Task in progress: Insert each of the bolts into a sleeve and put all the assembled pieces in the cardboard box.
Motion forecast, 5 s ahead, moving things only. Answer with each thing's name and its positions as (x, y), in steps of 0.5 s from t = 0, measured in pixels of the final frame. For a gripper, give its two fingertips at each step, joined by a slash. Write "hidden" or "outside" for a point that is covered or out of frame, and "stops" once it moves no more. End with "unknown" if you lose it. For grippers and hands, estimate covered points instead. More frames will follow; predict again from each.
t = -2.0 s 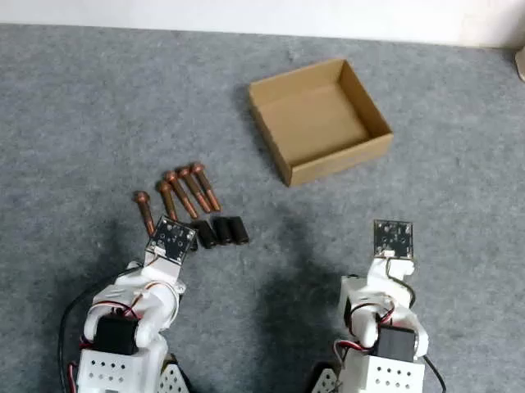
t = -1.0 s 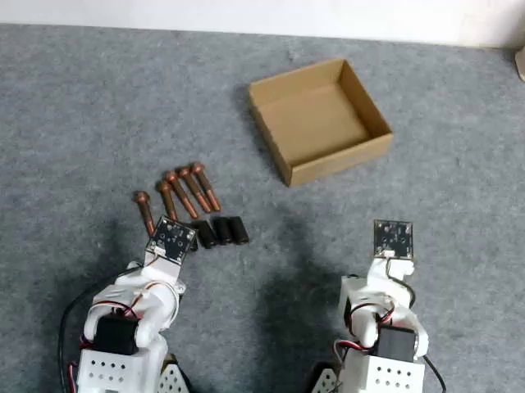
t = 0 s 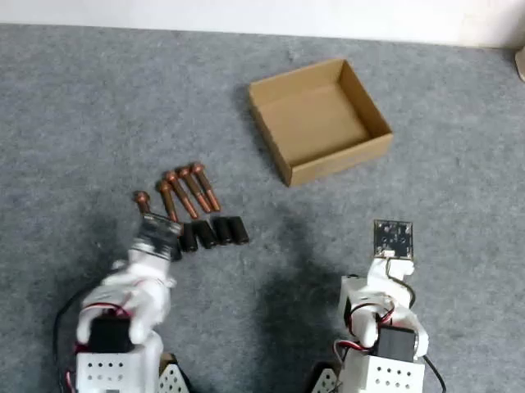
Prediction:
left gripper: (143, 268)/(149, 269) (67, 219)/(101, 226) (56, 178)/(92, 178) (134, 195)/(162, 195) (157, 196)/(182, 200) (143, 199)/(169, 200) (139, 207)/(166, 206) (138, 214)/(163, 212) (137, 212)/(161, 209) (127, 197)/(151, 193) (130, 212)/(152, 205)
right gripper: (352, 276)/(358, 276) (348, 268)/(354, 267) stops

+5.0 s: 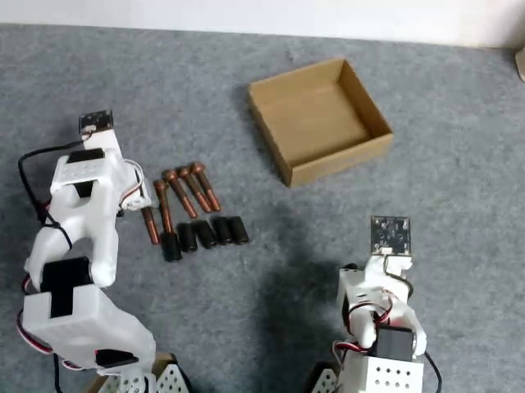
copper bolt: (147, 217) (147, 217) (142, 224) (137, 232) (129, 228) (121, 224) stops
left gripper: (130, 212)/(152, 205) (139, 212)/(151, 209) (134, 218)/(146, 215) (129, 225)/(141, 222) (120, 221)/(132, 217) (112, 217)/(124, 212) stops
right gripper: (348, 265)/(354, 264) (348, 265)/(354, 264) (348, 264)/(354, 263) (348, 263)/(354, 262) (301, 253)/(308, 251) (243, 232)/(261, 225) (228, 225)/(255, 217) (227, 228)/(255, 220) (227, 231)/(255, 224) (229, 230)/(251, 225) (230, 227)/(246, 224)

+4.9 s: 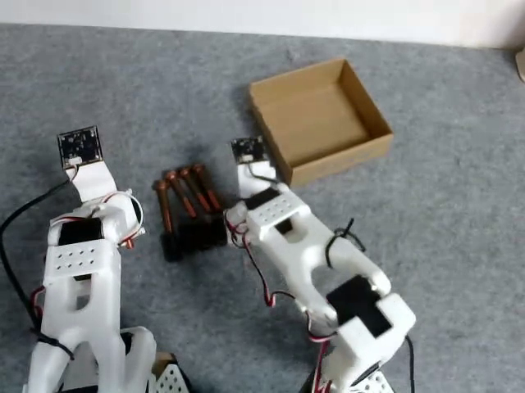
copper bolt: (121, 222) (119, 215) (157, 157) (191, 155) (224, 172) (225, 166) (226, 174) (231, 193) (235, 208) (242, 213) (247, 217)
black sleeve: hidden hidden (233, 203) (241, 214) (245, 217) (242, 218) (242, 221) (242, 223) (241, 225) (244, 224) (246, 223)
left gripper: (111, 216)/(123, 211) (110, 209)/(122, 204) (150, 146)/(162, 147) (188, 141)/(203, 135) (215, 162)/(230, 156) (213, 155)/(230, 149) (215, 163)/(232, 158) (223, 184)/(238, 180) (228, 202)/(243, 198) (224, 206)/(272, 216) (229, 212)/(302, 235)
right gripper: (231, 228)/(247, 225) (227, 227)/(243, 222) (225, 213)/(243, 205) (231, 219)/(249, 209) (236, 220)/(253, 209) (232, 222)/(250, 210) (231, 223)/(249, 211) (231, 225)/(249, 213) (231, 227)/(249, 215) (233, 222)/(253, 211) (235, 219)/(257, 209)

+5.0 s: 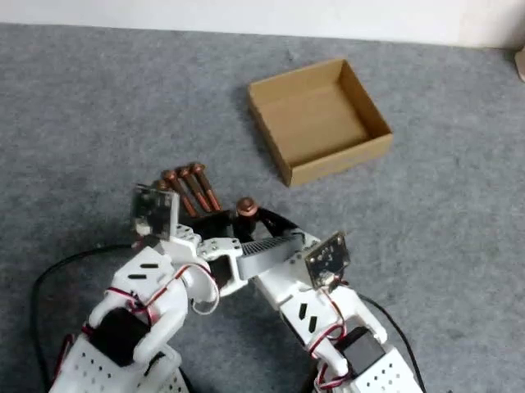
copper bolt: (247, 217) (248, 216) (249, 215) (270, 206) (297, 153) (319, 114) (327, 132) (336, 139) (339, 141) hidden (339, 141)
black sleeve: (246, 223) (248, 221) (249, 220) (270, 212) hidden hidden hidden hidden (340, 138) stops
left gripper: (230, 212)/(304, 236) (223, 198)/(296, 216) (186, 180)/(210, 175) (153, 170)/(161, 165) (149, 170)/(155, 166) (149, 171)/(154, 167) (149, 172)/(155, 169) (149, 173)/(155, 169) (149, 173)/(155, 170) (148, 183)/(154, 179) (134, 186)/(143, 181)
right gripper: (235, 219)/(258, 209) (237, 217)/(259, 208) (237, 217)/(259, 208) (258, 207)/(279, 201) (287, 158)/(306, 154) (312, 119)/(330, 118) (320, 126)/(341, 126) (325, 125)/(356, 125) (328, 92)/(364, 92) (290, 141)/(322, 134) (257, 207)/(284, 198)

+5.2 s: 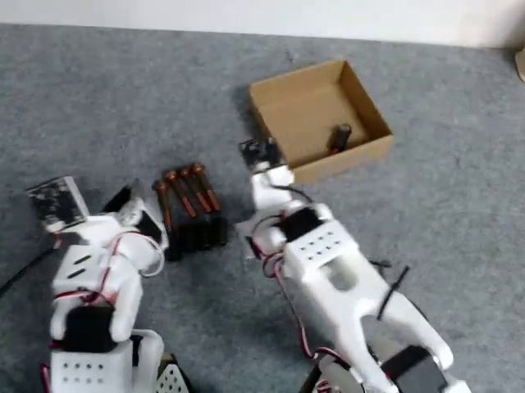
copper bolt: (164, 206) (164, 206) (164, 206) (164, 206) (164, 206) (164, 206) (164, 206) (157, 207) (140, 208) stops
left gripper: (128, 185)/(137, 180) (107, 182)/(130, 171) (121, 187)/(145, 178) (135, 192)/(160, 186) (147, 198)/(172, 193) (151, 203)/(172, 199) (154, 209)/(171, 206) (151, 213)/(164, 210) (135, 215)/(148, 211) stops
right gripper: (249, 229)/(274, 220) (218, 228)/(244, 220) (215, 227)/(242, 219) (212, 226)/(239, 218) (210, 225)/(237, 218) (210, 225)/(237, 219) (210, 226)/(237, 220) (210, 227)/(237, 221) (209, 226)/(237, 222) (209, 233)/(235, 228) (212, 233)/(231, 230)

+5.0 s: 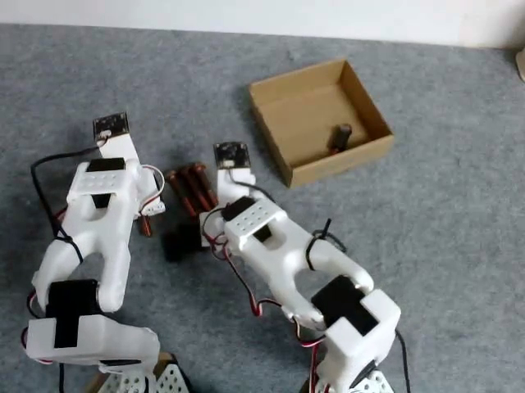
copper bolt: (139, 210) (139, 210) (139, 209) (139, 209) (138, 207) (134, 196) (154, 131) (248, 158) (276, 164) (292, 171) (297, 169)
black sleeve: hidden hidden hidden (239, 237) (243, 238) hidden (293, 221) (272, 225) (273, 226) (287, 219) (294, 217)
left gripper: (135, 217)/(148, 213) (135, 217)/(148, 213) (135, 217)/(148, 213) (135, 216)/(148, 212) (134, 214)/(147, 210) (129, 202)/(142, 197) (153, 140)/(171, 135) (244, 163)/(260, 166) (270, 170)/(285, 172) (283, 177)/(300, 182) (289, 175)/(304, 180)
right gripper: (212, 233)/(231, 230) (227, 230)/(245, 229) (230, 231)/(247, 231) (230, 232)/(247, 230) (242, 222)/(260, 220) (281, 175)/(299, 170) (281, 212)/(299, 204) (257, 219)/(275, 207) (258, 219)/(277, 207) (274, 210)/(295, 200) (283, 206)/(303, 198)

